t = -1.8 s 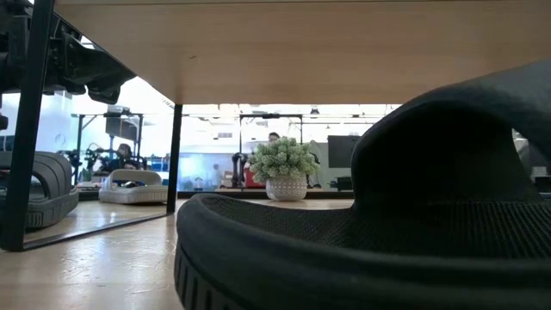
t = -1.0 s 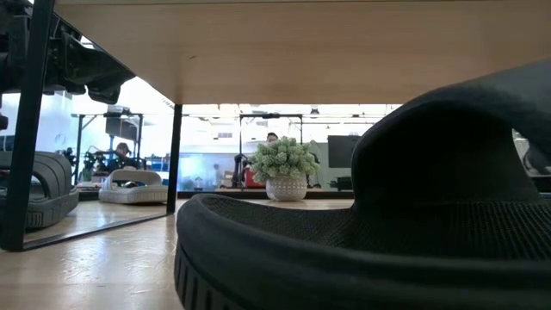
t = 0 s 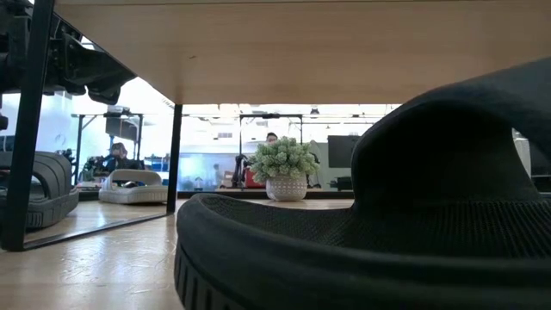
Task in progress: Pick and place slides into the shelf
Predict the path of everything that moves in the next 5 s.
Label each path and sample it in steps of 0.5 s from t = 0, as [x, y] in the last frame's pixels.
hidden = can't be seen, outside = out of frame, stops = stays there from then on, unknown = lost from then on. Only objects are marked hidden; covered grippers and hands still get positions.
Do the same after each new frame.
wooden shelf with black metal legs: [280, 89] [281, 89] [281, 90] [281, 90] [295, 90] [270, 86] stops

